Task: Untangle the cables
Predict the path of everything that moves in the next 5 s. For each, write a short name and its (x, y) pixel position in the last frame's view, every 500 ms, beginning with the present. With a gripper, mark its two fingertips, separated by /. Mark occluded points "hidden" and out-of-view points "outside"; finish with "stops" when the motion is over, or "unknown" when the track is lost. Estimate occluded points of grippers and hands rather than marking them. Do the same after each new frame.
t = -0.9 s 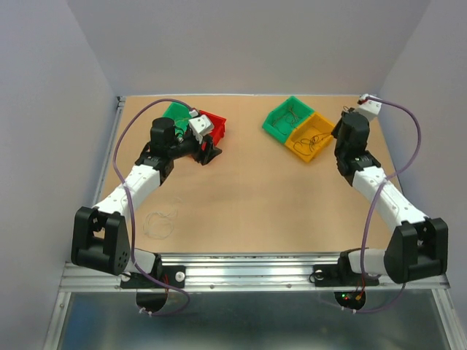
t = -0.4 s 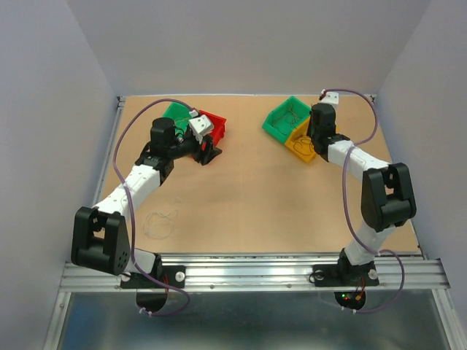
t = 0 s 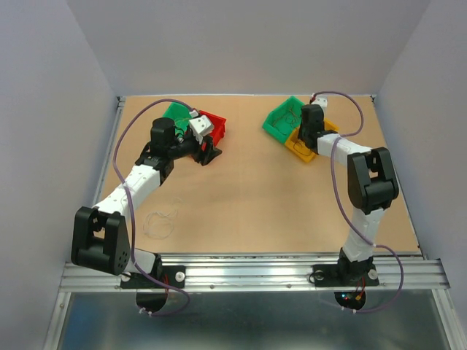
thin white cable: (161, 222) (161, 222) (161, 222) (161, 222) (161, 222) (161, 222) (161, 222) (161, 219) (169, 199) (191, 150) (200, 134)
robot's left gripper: (213, 139)/(222, 151) (214, 141)/(222, 153) (212, 139)/(222, 152) (188, 126)/(208, 142) (170, 144)/(188, 163) (162, 193)/(168, 216) (162, 199)/(166, 220) (165, 213)/(165, 219) (170, 201)/(170, 201) (192, 123)/(192, 123) (204, 123)/(204, 123)
robot's right gripper: (309, 131)/(309, 131) (309, 135)/(309, 135) (310, 136)/(315, 140) (313, 110)/(329, 121) (305, 164)/(324, 173) (305, 170)/(324, 177) stops

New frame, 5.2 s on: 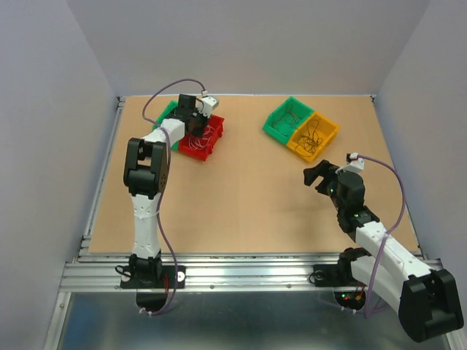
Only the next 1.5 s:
robot's left gripper: (204, 132)/(204, 132) (198, 120)/(206, 125) (177, 124)/(199, 136) (161, 149)/(187, 158)

